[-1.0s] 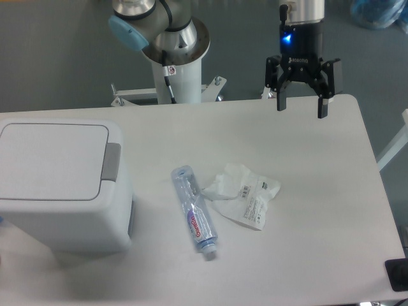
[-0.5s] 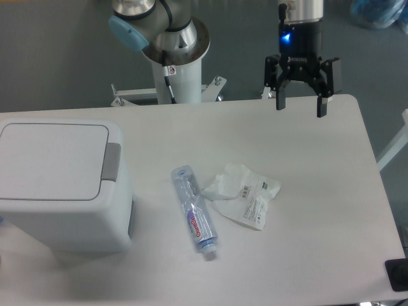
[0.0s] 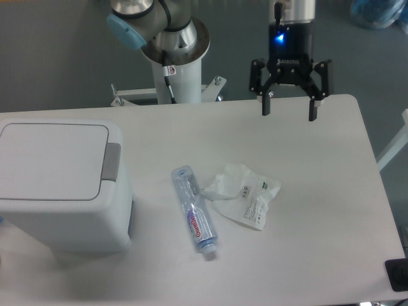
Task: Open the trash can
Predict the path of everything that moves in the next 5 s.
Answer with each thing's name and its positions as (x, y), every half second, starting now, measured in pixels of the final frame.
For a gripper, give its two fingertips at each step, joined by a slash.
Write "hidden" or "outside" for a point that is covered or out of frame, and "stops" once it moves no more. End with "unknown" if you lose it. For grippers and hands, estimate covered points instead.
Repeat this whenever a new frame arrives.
gripper: (311, 119)/(268, 114) (278, 127)/(230, 123) (231, 145)/(183, 137) (198, 159)/(151, 148) (181, 171)/(133, 160) (171, 179)/(124, 167) (164, 179)/(117, 167) stops

